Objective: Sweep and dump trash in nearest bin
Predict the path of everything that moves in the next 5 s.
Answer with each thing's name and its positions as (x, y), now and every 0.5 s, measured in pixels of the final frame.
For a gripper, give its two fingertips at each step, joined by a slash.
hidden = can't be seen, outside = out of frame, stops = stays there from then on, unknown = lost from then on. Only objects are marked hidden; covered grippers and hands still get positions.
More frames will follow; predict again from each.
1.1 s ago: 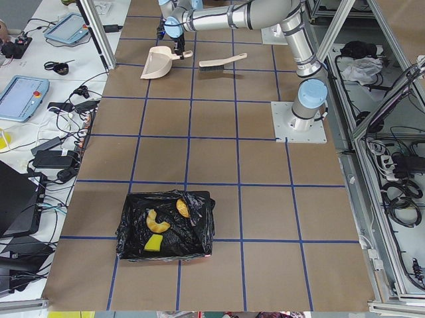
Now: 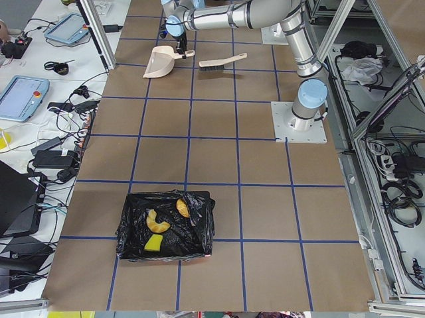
robot's left gripper: (185, 58)/(186, 55) (185, 58)/(186, 54) (184, 58)/(186, 51) (181, 54)/(184, 45) (177, 52)/(180, 42) (181, 48)/(183, 39) (193, 45)/(195, 36) (199, 42)/(201, 33) (204, 46)/(205, 34) (207, 45)/(208, 31) (208, 49)/(210, 34)

